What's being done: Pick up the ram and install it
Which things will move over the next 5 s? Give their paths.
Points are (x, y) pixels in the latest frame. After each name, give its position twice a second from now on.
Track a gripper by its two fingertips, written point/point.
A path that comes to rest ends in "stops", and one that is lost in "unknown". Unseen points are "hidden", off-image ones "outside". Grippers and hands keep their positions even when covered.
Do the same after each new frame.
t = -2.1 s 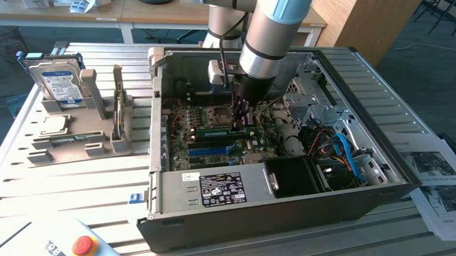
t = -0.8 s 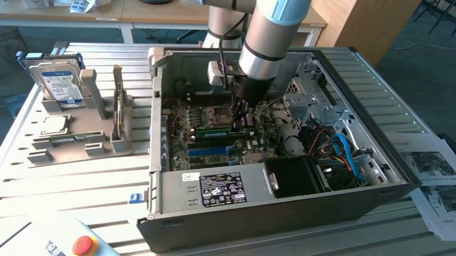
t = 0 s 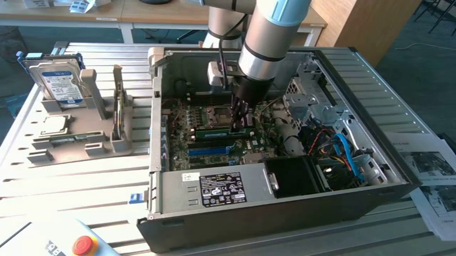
gripper: (233, 130)/(233, 131) (233, 130)/(233, 131) (233, 130)/(233, 131) (233, 128)/(234, 133) (233, 128)/(234, 133) (233, 128)/(234, 133) (233, 128)/(234, 133) (233, 125)/(235, 130) (235, 120)/(236, 125) (236, 116)/(237, 120) (237, 111)/(238, 116)

